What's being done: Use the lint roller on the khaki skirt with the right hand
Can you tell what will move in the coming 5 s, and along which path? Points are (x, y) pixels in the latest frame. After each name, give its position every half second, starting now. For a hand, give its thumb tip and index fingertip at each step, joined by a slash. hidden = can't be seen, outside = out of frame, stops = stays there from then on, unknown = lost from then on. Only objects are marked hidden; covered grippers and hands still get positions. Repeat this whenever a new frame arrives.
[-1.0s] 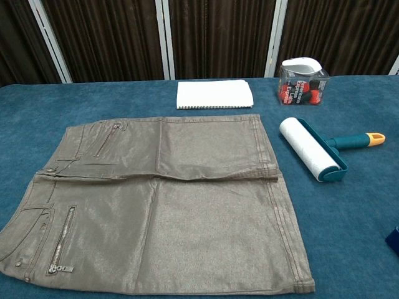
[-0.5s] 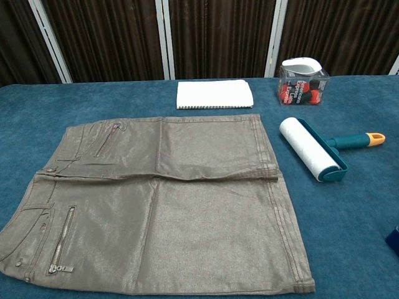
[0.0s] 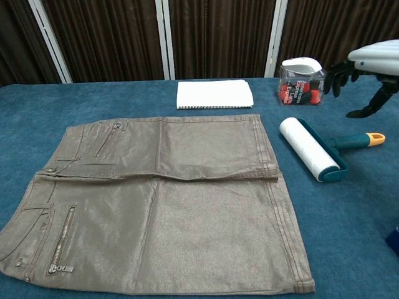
teal lint roller with white roll: (324, 148) (324, 148) (324, 148) (324, 146) (314, 130) (272, 116) (220, 143) (211, 171) (235, 163) (259, 149) (218, 184)
right robot hand: (347, 115)/(336, 96) (337, 134)/(328, 118) (344, 147)/(336, 132) (346, 148)/(340, 134) (337, 130)/(333, 118) (297, 109)/(290, 99) (247, 124)/(233, 118) (238, 148)/(222, 143) (262, 144)/(246, 139) (286, 133)/(270, 130) (245, 166)/(231, 162)

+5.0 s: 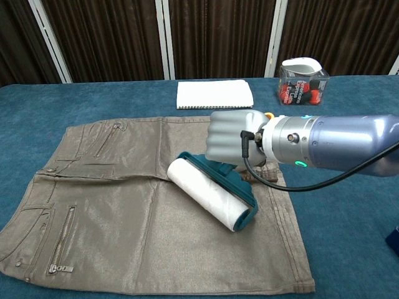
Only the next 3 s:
teal lint roller with white roll: (218, 184) (202, 199) (240, 167) (276, 136) (309, 123) (319, 130) (323, 133)
right robot hand: (245, 166)/(231, 162) (228, 180)/(214, 176) (266, 150)/(251, 146) (302, 122)/(287, 119) (338, 114)/(318, 106) (358, 121)/(313, 95) (383, 115)/(338, 63)

